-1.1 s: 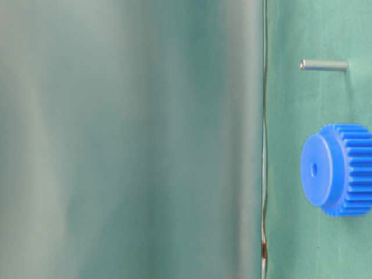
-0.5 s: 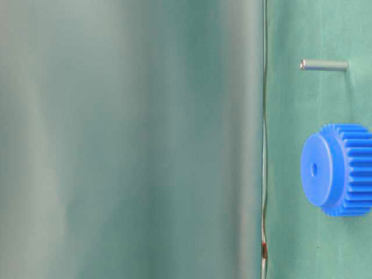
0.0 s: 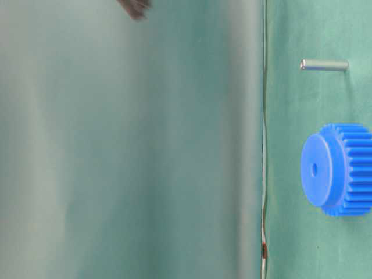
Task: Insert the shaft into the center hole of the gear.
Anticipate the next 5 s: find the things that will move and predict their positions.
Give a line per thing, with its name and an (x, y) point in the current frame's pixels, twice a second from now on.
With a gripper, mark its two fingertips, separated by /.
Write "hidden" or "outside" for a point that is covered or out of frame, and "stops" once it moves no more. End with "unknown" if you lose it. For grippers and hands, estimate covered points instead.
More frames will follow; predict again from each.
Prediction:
metal shaft: (324, 65) (324, 65) (324, 65) (324, 65) (319, 65) (289, 66) (258, 77) (257, 126) (268, 169) (297, 171) (294, 171)
black robot gripper: (148, 8)/(139, 18) (259, 64)/(243, 63) (297, 66)/(277, 63) (311, 68)/(296, 66) (303, 70)/(296, 71) (271, 70)/(265, 71) (239, 81)/(234, 82) (238, 130)/(233, 131) (249, 175)/(244, 176) (279, 179)/(274, 179) (275, 179)/(271, 180)

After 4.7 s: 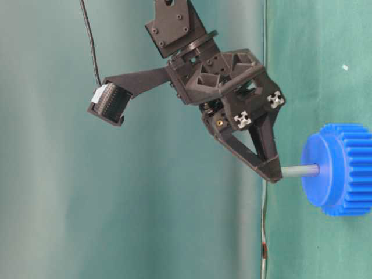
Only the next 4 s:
metal shaft: (296, 171) (293, 171) (314, 170) (328, 171) stops
black robot gripper: (277, 180)/(273, 180) (274, 179)/(269, 180) (296, 178)/(291, 178) (313, 181)/(309, 181) (313, 181)/(307, 181) (294, 184)/(288, 179) (170, 128)/(165, 127) (108, 65)/(104, 65) (106, 34)/(101, 35)

